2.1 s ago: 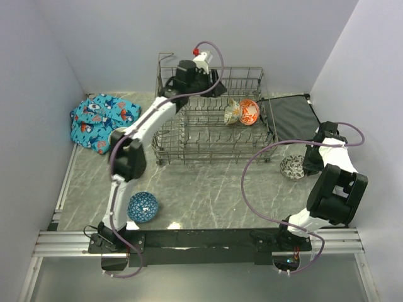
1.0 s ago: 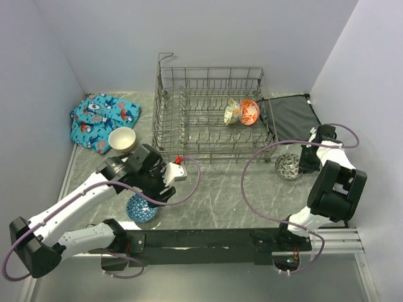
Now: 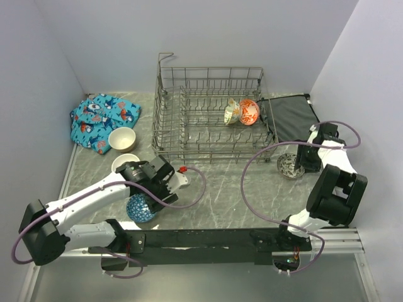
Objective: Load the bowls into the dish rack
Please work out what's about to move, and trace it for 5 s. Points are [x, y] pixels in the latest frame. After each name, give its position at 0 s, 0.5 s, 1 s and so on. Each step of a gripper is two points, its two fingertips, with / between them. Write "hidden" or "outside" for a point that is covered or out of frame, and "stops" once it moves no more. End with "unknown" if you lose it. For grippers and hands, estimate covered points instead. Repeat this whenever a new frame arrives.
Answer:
blue patterned bowl: [142, 207] [142, 207] [142, 207] [142, 207] [142, 207] [142, 207] [144, 202] [147, 192] stops
robot's left gripper: [154, 196]/[160, 209] [156, 194]/[163, 209] [158, 190]/[165, 203] [146, 179]/[150, 193] [145, 203]/[145, 204] [146, 208]/[146, 208] [149, 199]/[149, 200] [154, 172]/[153, 181] [169, 159]/[178, 171] [155, 190]/[166, 195] [148, 197]/[161, 200]
robot's right gripper: [295, 169]/[305, 171] [299, 161]/[309, 163] [303, 159]/[312, 161] [304, 157]/[312, 160] [306, 159]/[314, 161] [308, 160]/[316, 162] [309, 160]/[317, 162] [307, 164]/[314, 166] [305, 164]/[314, 167] stops

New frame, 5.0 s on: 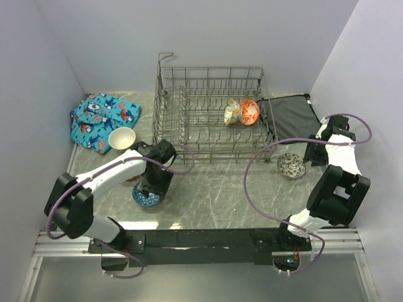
blue patterned bowl: [147, 192] [147, 192] [147, 194] [147, 197] [143, 196] [142, 196] [163, 177] [199, 140] [219, 99] [223, 97] [224, 103]
robot's left gripper: [149, 197]/[162, 201] [147, 200]/[160, 203] [152, 201]/[164, 205] [156, 206]/[163, 208] [158, 198]/[163, 201] [154, 200]/[155, 200] [175, 193]/[175, 193] [204, 149]/[204, 149] [223, 93]/[223, 93] [227, 97]/[227, 97] [228, 103]/[228, 103]
robot's right gripper: [304, 162]/[312, 165] [304, 161]/[311, 163] [302, 160]/[309, 163] [301, 156]/[308, 159] [298, 157]/[305, 160] [299, 155]/[306, 159] [301, 155]/[308, 158] [304, 153]/[313, 157] [307, 155]/[316, 158] [310, 159]/[319, 163] [311, 161]/[319, 165]

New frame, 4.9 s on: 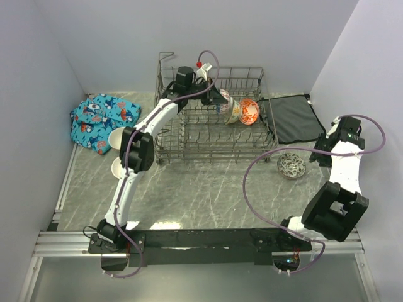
blue patterned bowl: [224, 102] [225, 107] [224, 109] stops
robot's left gripper: [227, 102]/[227, 102] [228, 107]/[228, 107] [228, 109]/[228, 109] [224, 111]/[227, 111] [217, 101]/[223, 102] [187, 71]/[195, 82] [125, 153]/[131, 166] [130, 173]/[135, 184] [129, 169]/[135, 179] [130, 174]/[133, 180] [130, 177]/[130, 177]
robot's right gripper: [311, 161]/[319, 164] [310, 162]/[319, 166] [310, 163]/[319, 166] [310, 163]/[318, 166] [310, 163]/[318, 166] [307, 159]/[320, 165] [300, 147]/[322, 155] [297, 148]/[319, 155] stops

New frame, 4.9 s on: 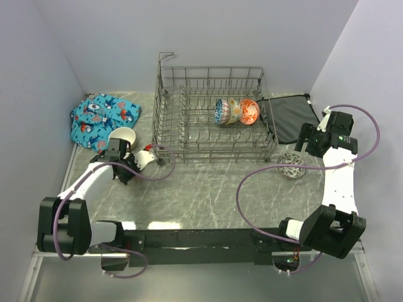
orange bowl with white interior: hidden hidden [138, 72] [196, 73] [211, 85] [215, 93] [216, 98] [215, 102] [213, 105] [212, 110] [212, 112]
robot's left gripper: [131, 177]/[131, 177] [117, 145]/[117, 145] [149, 76]/[149, 76] [203, 75]/[203, 75] [213, 89]/[213, 89] [218, 94]/[218, 94] [218, 96]/[218, 96] [217, 100]/[217, 100] [217, 100]/[217, 100] [214, 108]/[214, 108] [213, 108]/[214, 108]
robot's right gripper: [297, 148]/[318, 155] [296, 148]/[317, 155] [296, 149]/[318, 156] [295, 153]/[317, 160] [299, 157]/[321, 164] [302, 160]/[324, 167] [304, 161]/[326, 168] stops

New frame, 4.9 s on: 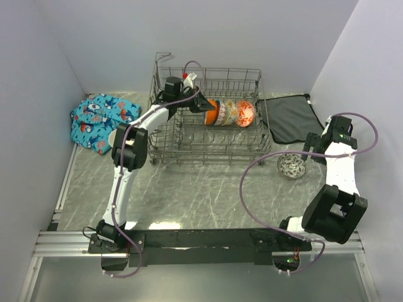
plain beige bowl: [122, 140] [122, 140] [122, 140] hidden [122, 140] [122, 140] [123, 139] [123, 137] [122, 137] [109, 101] [167, 72]
robot's left gripper: [213, 109]/[214, 108] [210, 103]/[213, 102] [202, 94]/[209, 95] [197, 78]/[205, 82] [105, 82]/[117, 90] [119, 153]/[125, 161] [121, 146]/[125, 153] [126, 144]/[129, 149] [128, 148]/[128, 149] [120, 116]/[121, 116] [172, 64]/[172, 64]
robot's right gripper: [306, 160]/[328, 166] [305, 160]/[327, 166] [305, 157]/[327, 163] [305, 158]/[327, 166] [300, 159]/[321, 165] [296, 153]/[317, 158] [296, 154]/[317, 159] [297, 155]/[319, 160] [299, 156]/[321, 160] [298, 155]/[320, 160] [296, 153]/[317, 159]

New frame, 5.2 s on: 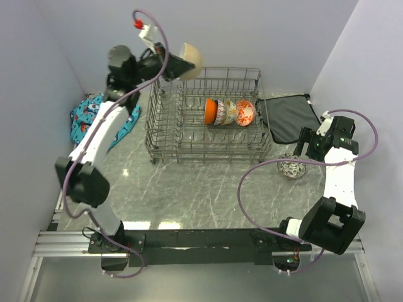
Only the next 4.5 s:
plain beige bowl: [191, 62] [224, 78] [247, 91] [247, 103] [251, 110] [252, 116] [256, 115] [259, 117] [257, 120] [256, 123]
robot's left gripper: [193, 64]/[193, 65] [241, 78]/[241, 77] [250, 86]/[250, 86] [248, 99]/[248, 98] [254, 109]/[254, 109] [253, 113]/[253, 113] [263, 108]/[263, 108] [261, 112]/[262, 111] [261, 112]/[261, 112] [259, 115]/[259, 115]
robot's right gripper: [295, 153]/[316, 158] [295, 154]/[315, 160] [295, 161]/[317, 167] [296, 164]/[318, 170] [296, 165]/[317, 170] stops

